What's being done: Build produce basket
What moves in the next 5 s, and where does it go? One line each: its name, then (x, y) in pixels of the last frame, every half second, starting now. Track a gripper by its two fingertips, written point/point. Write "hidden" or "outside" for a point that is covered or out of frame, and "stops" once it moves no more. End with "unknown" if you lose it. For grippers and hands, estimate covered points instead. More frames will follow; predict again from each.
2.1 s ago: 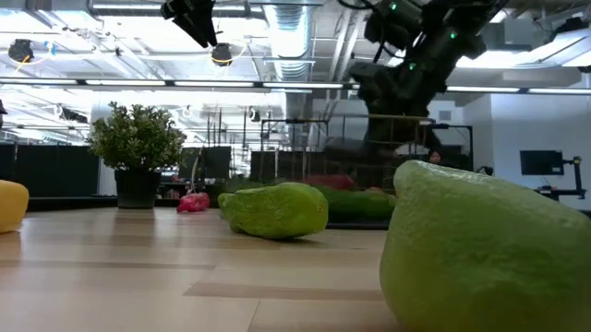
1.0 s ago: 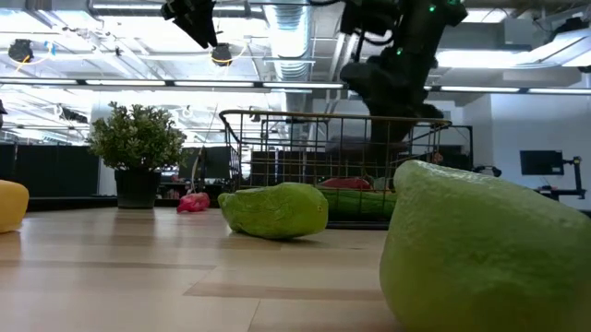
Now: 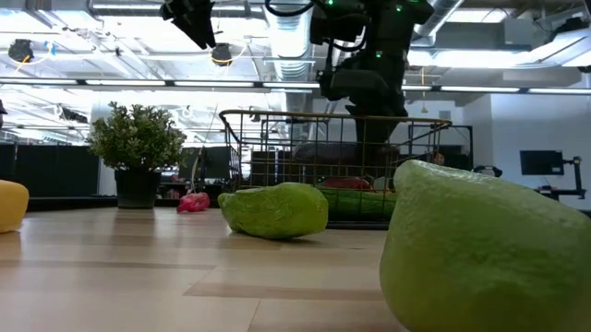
purple eggplant: (346, 153) (346, 157) (339, 165) (336, 166) stops
robot's left gripper: (206, 49)/(213, 48) (206, 49)/(213, 48) (206, 49)/(214, 48) (206, 49)/(214, 48) (206, 49)/(214, 48) (218, 74)/(228, 72) (203, 105)/(211, 110) (177, 145)/(190, 151) (179, 180)/(198, 182) (181, 181)/(200, 182) (180, 190)/(198, 193)
robot's right gripper: (362, 163)/(363, 164) (366, 164)/(368, 165) (362, 164)/(367, 165) (362, 164)/(368, 165) (368, 139)/(383, 144) (329, 70)/(345, 84) (382, 45)/(391, 54) outside/(431, 2) outside/(422, 3) (402, 4)/(413, 12) outside/(415, 7)

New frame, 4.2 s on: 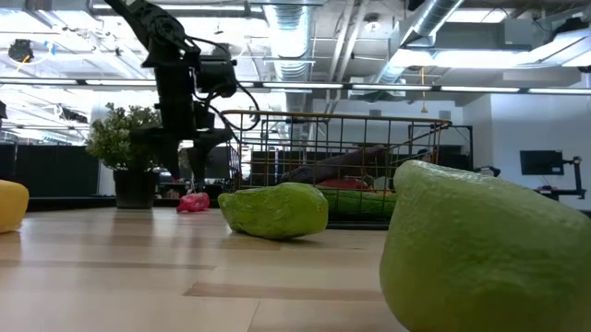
purple eggplant: (332, 167) (332, 167) (332, 167) (332, 167) (332, 167) (332, 167) (332, 167) (332, 167) (332, 167) (331, 168) (321, 177)
red sweet potato: (193, 203) (193, 203) (193, 203) (193, 203) (196, 203) (198, 203) (199, 203) (201, 203) (205, 203) (214, 173) (209, 89)
robot's left gripper: (178, 179)/(197, 181) (183, 189)/(201, 191) (180, 191)/(198, 193) (177, 199)/(196, 201) (190, 200)/(207, 199) (187, 200)/(202, 200) (195, 198)/(209, 197) (194, 216)/(209, 216) (197, 212)/(210, 212) (208, 192)/(209, 192) (200, 101)/(201, 100)
robot's right gripper: (404, 1)/(415, 10) outside/(415, 9) outside/(414, 5) outside/(414, 1) outside/(413, 1) outside stops

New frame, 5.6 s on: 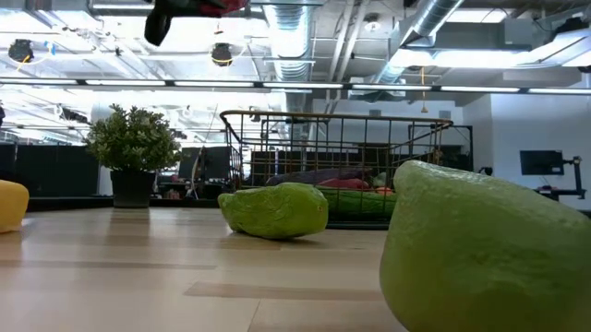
red sweet potato: (220, 5) (272, 56) (310, 97) (319, 107) (326, 116) (324, 127) (325, 149) (325, 161) (323, 161) (317, 175) (300, 185)
robot's left gripper: (224, 13)/(224, 12) (266, 70)/(267, 69) (288, 112)/(289, 112) (295, 128)/(295, 128) (297, 129)/(298, 129) (294, 145)/(295, 145) (295, 169)/(295, 169) (293, 171)/(293, 171) (292, 172)/(293, 171) (295, 168)/(299, 164) (306, 102)/(309, 99)

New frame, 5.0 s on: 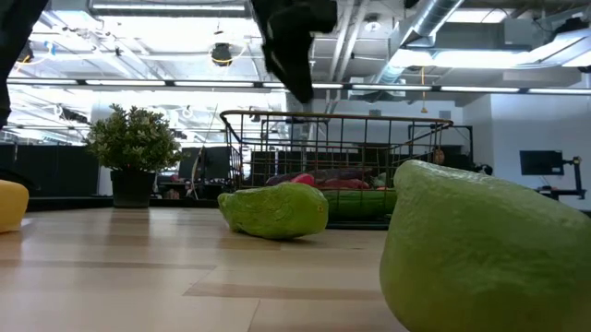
robot's left gripper: (306, 102)/(309, 99) (243, 63)/(242, 63) (176, 36)/(182, 36) (161, 61)/(167, 56) (119, 68)/(130, 62) (57, 79)/(39, 67) (30, 76)/(45, 72) outside outside outside/(13, 165) outside
robot's right gripper: outside/(409, 7) outside/(412, 8) outside/(419, 10) outside/(443, 12) (413, 14)/(424, 35) (411, 25)/(416, 42) (395, 21)/(409, 38) (391, 21)/(401, 38) (407, 35)/(402, 42) (407, 30)/(400, 37) (403, 25)/(395, 32)

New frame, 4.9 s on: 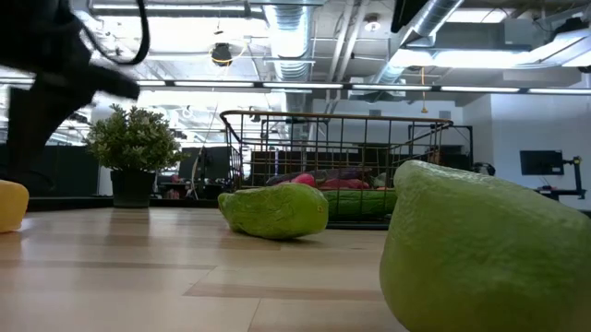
yellow lemon: (2, 206) (43, 204) (45, 204) (46, 204) (46, 204) (48, 204) (68, 202) (73, 202) (87, 184) (171, 89) (258, 15)
robot's left gripper: outside/(6, 180) outside/(12, 226) (30, 143)/(66, 158) (90, 157)/(80, 169) (82, 174)/(64, 174) (56, 200)/(26, 204) (73, 208)/(53, 214) (77, 209)/(61, 213) (76, 204)/(69, 205) (207, 50)/(210, 43) (253, 21)/(261, 17)
robot's right gripper: (403, 25)/(396, 32) (402, 25)/(394, 32) (402, 25)/(396, 32) (396, 23)/(400, 33) (392, 21)/(401, 34) (376, 14)/(388, 29) (365, 8)/(377, 24) (359, 7)/(372, 23) (361, 8)/(374, 24) (375, 16)/(387, 30) (376, 17)/(387, 30)

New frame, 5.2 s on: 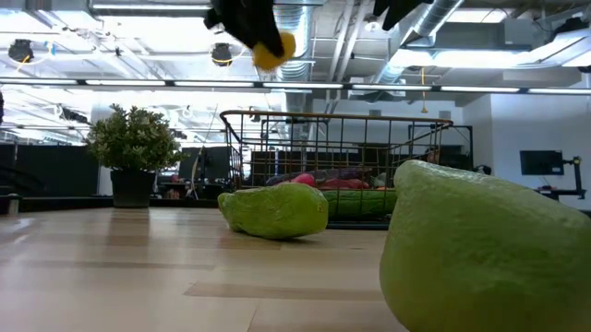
yellow lemon: (273, 51) (302, 149) (311, 162) (313, 166) (293, 174) stops
robot's left gripper: (271, 59)/(279, 57) (297, 161)/(304, 165) (306, 167)/(314, 169) (313, 153)/(328, 155) (289, 129)/(301, 133) (237, 94)/(245, 101) (197, 53)/(202, 57) outside (258, 2)/outside (265, 76)/(227, 70) (257, 124)/(226, 128)
robot's right gripper: (376, 16)/(387, 30) (375, 16)/(387, 30) (376, 16)/(386, 30) (376, 16)/(386, 30) (383, 6)/(390, 22) outside outside outside outside outside outside

